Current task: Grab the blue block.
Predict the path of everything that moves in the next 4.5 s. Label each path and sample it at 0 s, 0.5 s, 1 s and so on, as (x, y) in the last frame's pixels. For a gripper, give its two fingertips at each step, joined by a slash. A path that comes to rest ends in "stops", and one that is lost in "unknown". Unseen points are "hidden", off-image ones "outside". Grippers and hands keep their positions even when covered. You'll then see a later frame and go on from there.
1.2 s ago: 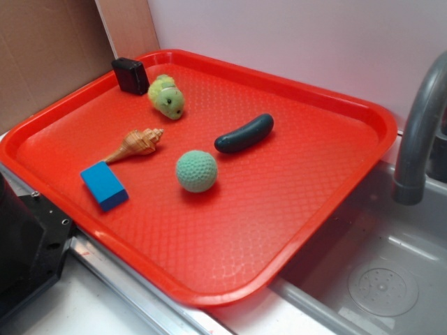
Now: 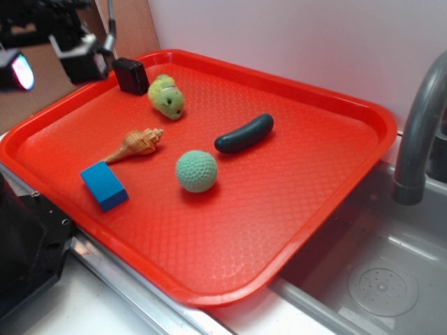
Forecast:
blue block: (104, 186) (104, 186) (104, 186) (104, 186) (104, 186) (104, 186) (108, 186) (101, 175) (83, 141) (67, 93)
black robot gripper: (17, 85)/(84, 77) (26, 102)/(94, 91) (34, 142)/(100, 130) (38, 180)/(103, 170) (46, 187)/(110, 181) (57, 185)/(119, 176) (75, 183)/(135, 173) (86, 162)/(134, 161) (84, 117)/(118, 123) (70, 70)/(101, 75)

